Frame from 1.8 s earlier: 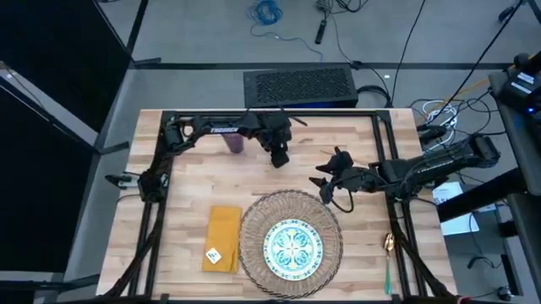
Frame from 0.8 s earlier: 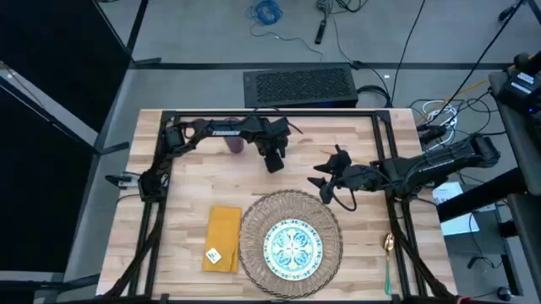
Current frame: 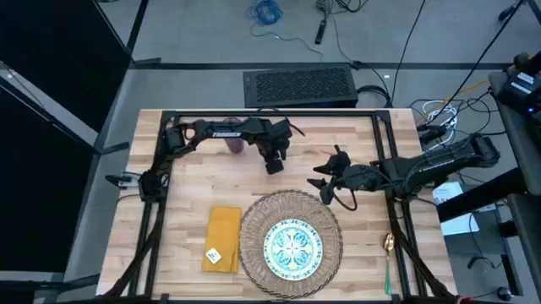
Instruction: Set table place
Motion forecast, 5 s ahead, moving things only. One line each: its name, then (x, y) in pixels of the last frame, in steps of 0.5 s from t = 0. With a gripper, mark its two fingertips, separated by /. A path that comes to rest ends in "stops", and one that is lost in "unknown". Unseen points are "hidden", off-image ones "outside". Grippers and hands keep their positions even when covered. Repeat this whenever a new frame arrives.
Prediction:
gold fork with teal handle: hidden hidden (278, 115) (262, 125) (270, 143) (282, 143) (287, 143) (289, 144) (285, 149) (279, 157) (271, 163)
left gripper: (281, 157)/(279, 158) (274, 134)/(271, 136) (256, 128)/(254, 130) (248, 141)/(247, 144) (261, 157)/(260, 159) (273, 158)/(272, 160) (277, 160)/(276, 162) (279, 159)/(278, 162) (274, 154)/(273, 160) (266, 149)/(266, 159) (268, 152)/(267, 162)
right gripper: (312, 169)/(306, 180) (315, 173)/(310, 184) (313, 168)/(308, 180) (299, 149)/(294, 163) (285, 137)/(281, 151) (281, 140)/(278, 152) (280, 143)/(279, 149) (280, 145)/(279, 148) (277, 150)/(276, 152) (271, 158)/(271, 160) (264, 164)/(264, 167)

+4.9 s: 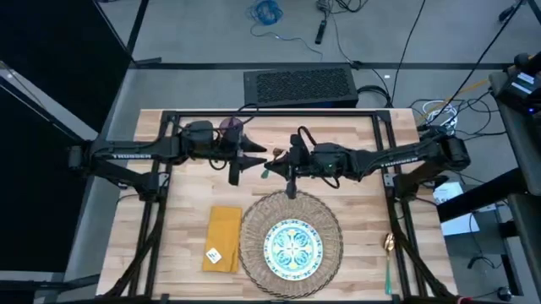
gold fork with teal handle: (271, 163) (271, 164) (271, 165) (270, 155) (254, 156) (219, 172) (215, 214) (217, 232) (219, 237) (221, 235) (224, 238)
left gripper: (267, 150)/(267, 160) (273, 158)/(269, 168) (278, 155)/(276, 165) (275, 149)/(274, 154) (259, 151)/(259, 153) (224, 166)/(223, 168) (222, 205)/(221, 208) (224, 223)/(223, 225) (225, 226)/(224, 229) (226, 224)/(226, 227) (229, 227)/(228, 229)
right gripper: (264, 164)/(264, 166) (264, 165)/(264, 167) (264, 165)/(264, 168) (272, 155)/(270, 165) (290, 144)/(284, 158) (320, 132)/(313, 147) (327, 129)/(319, 144) (326, 129)/(320, 145) (325, 131)/(319, 147) stops

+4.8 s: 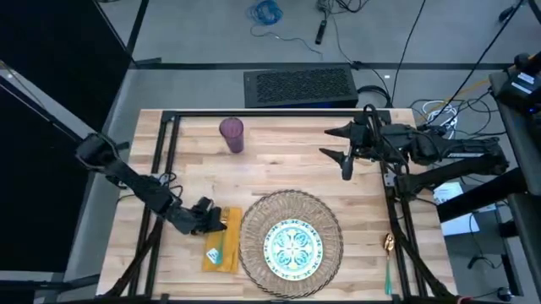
left gripper: (227, 226)/(227, 229) (232, 228)/(231, 230) (232, 228)/(231, 231) (230, 227)/(230, 233) (230, 227)/(231, 233) (228, 227)/(229, 233) (227, 232)/(228, 238) (230, 234)/(227, 240) (233, 234)/(227, 240) stops
right gripper: (324, 132)/(319, 149) (323, 134)/(318, 152) (323, 134)/(319, 152) (322, 136)/(319, 154) (321, 139)/(319, 157) (321, 145)/(319, 163) (321, 149)/(320, 167) (321, 149)/(320, 168) (320, 150)/(320, 169) stops

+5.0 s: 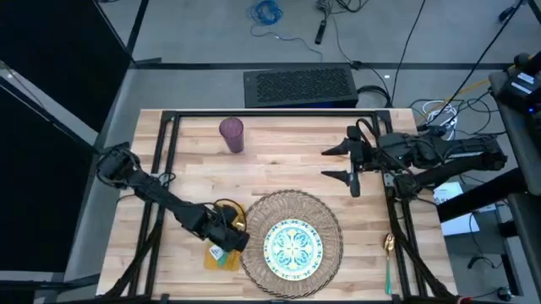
gold fork with teal handle: (231, 240) (229, 239) (228, 239) (227, 239) (227, 239) (227, 239) (227, 239) (227, 239) (225, 236) (221, 240) (220, 241)
left gripper: (237, 234)/(229, 240) (235, 233)/(228, 239) (234, 232)/(226, 238) (233, 232)/(226, 237) (232, 233)/(226, 237) (232, 234)/(226, 237) (232, 233)/(226, 236) (231, 235)/(226, 237) (228, 232)/(223, 235) (224, 236)/(219, 239) (224, 235)/(218, 239)
right gripper: (320, 154)/(320, 172) (321, 159)/(322, 178) (322, 164)/(323, 183) (322, 167)/(324, 187) stops

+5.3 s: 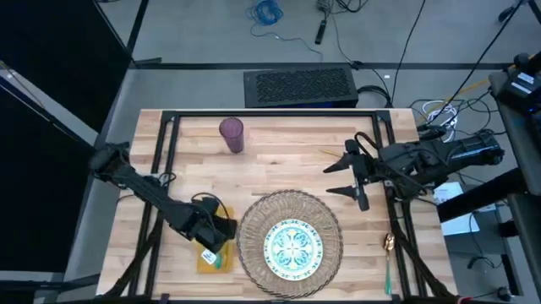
left gripper: (225, 234)/(217, 239) (225, 236)/(217, 241) (226, 238)/(217, 242) (225, 237)/(216, 240) (223, 235)/(214, 238) (226, 226)/(217, 230) (227, 220)/(218, 225) (239, 209)/(231, 215) (251, 188)/(246, 196) (242, 151)/(236, 159) (253, 134)/(254, 139)
right gripper: (322, 171)/(325, 190) (321, 173)/(324, 191) (320, 174)/(323, 192) (320, 174)/(323, 192) (320, 174)/(323, 192) (321, 177)/(324, 195) (322, 179)/(325, 198) (320, 174)/(323, 193) (312, 165)/(312, 184) (289, 155)/(286, 170) (322, 154)/(325, 165)

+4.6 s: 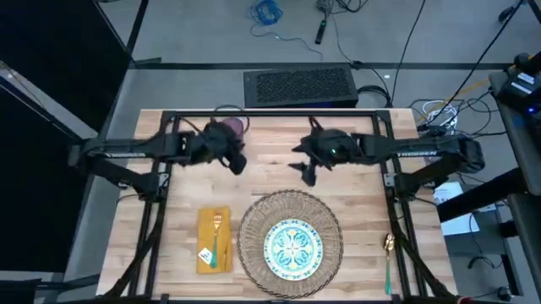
left gripper: (245, 144)/(240, 153) (255, 131)/(257, 136) (256, 130)/(258, 136) (257, 130)/(258, 136) (258, 130)/(259, 136) (258, 133)/(259, 139) stops
right gripper: (292, 149)/(287, 165) (330, 155)/(335, 165) (331, 151)/(338, 161) (337, 149)/(344, 159) (346, 151)/(350, 160) (347, 153)/(352, 162) (351, 155)/(352, 163) (353, 158)/(353, 163) (351, 151)/(351, 154) (351, 146)/(351, 149) (349, 152)/(349, 155)

